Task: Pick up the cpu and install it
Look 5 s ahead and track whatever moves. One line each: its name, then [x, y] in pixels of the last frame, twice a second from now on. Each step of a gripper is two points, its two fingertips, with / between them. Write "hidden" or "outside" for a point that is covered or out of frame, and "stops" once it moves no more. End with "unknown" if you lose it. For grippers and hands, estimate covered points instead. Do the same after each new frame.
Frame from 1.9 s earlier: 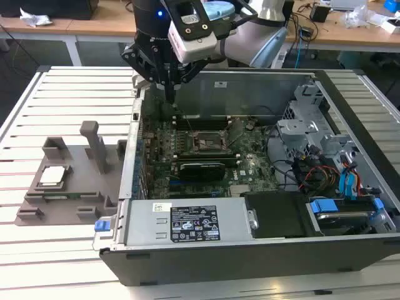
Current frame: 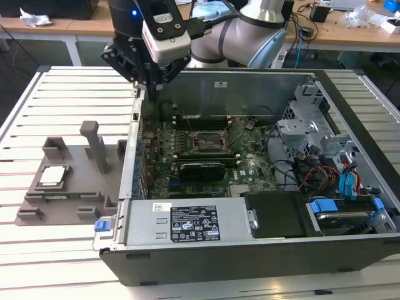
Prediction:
gripper: [155, 111]/[155, 111] [149, 111]/[149, 111] [145, 111]/[145, 111] [142, 111]/[142, 111] [139, 111]/[139, 111] [136, 111]/[136, 111] [132, 111]/[132, 111] [129, 111]/[128, 111] [127, 111]/[127, 111] stops

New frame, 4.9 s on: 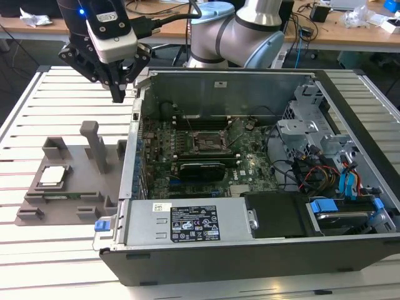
gripper: [124, 111]/[124, 111] [123, 112]/[123, 111] [120, 112]/[120, 112] [116, 112]/[116, 112] [113, 112]/[112, 112] [109, 112]/[109, 112] [103, 112]/[102, 112] [98, 112]/[98, 112] [93, 112]/[93, 112] [88, 113]/[87, 113] [84, 113]/[84, 113]

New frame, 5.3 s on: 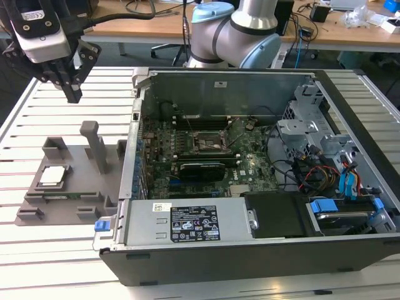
gripper: [83, 113]/[82, 113] [79, 113]/[79, 113] [74, 113]/[74, 113] [70, 113]/[70, 113] [65, 113]/[64, 113] [59, 113]/[59, 113] [52, 114]/[52, 114] [46, 114]/[46, 114] [40, 114]/[40, 114] [36, 114]/[36, 114] [33, 114]/[32, 114]

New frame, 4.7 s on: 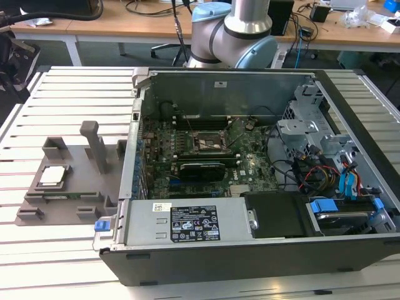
gripper: [35, 114]/[34, 114] [30, 114]/[30, 114] [27, 114]/[27, 114] [24, 115]/[24, 115] [21, 115]/[21, 115] [16, 115]/[16, 115] [12, 115]/[12, 115] [7, 115]/[7, 115] [3, 115]/[3, 115] outside outside

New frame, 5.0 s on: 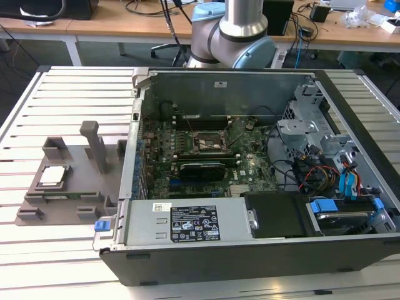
gripper: outside outside outside [6, 116]/outside [15, 114]/outside [13, 117]/outside [13, 117]/outside [15, 120]/outside [18, 123]/outside [19, 125]/outside [21, 127]/outside

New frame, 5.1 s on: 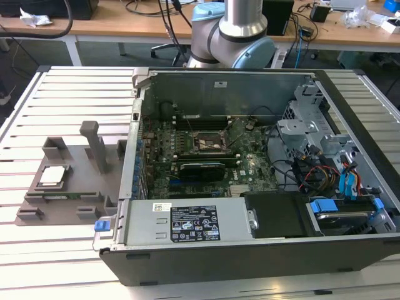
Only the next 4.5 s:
gripper: [21, 127]/outside [22, 129]/outside [24, 131]/outside [25, 133]/outside [26, 134]/outside [27, 136]/outside [28, 137]/outside [29, 138]/outside [30, 141]/outside [31, 142]/[1, 143]

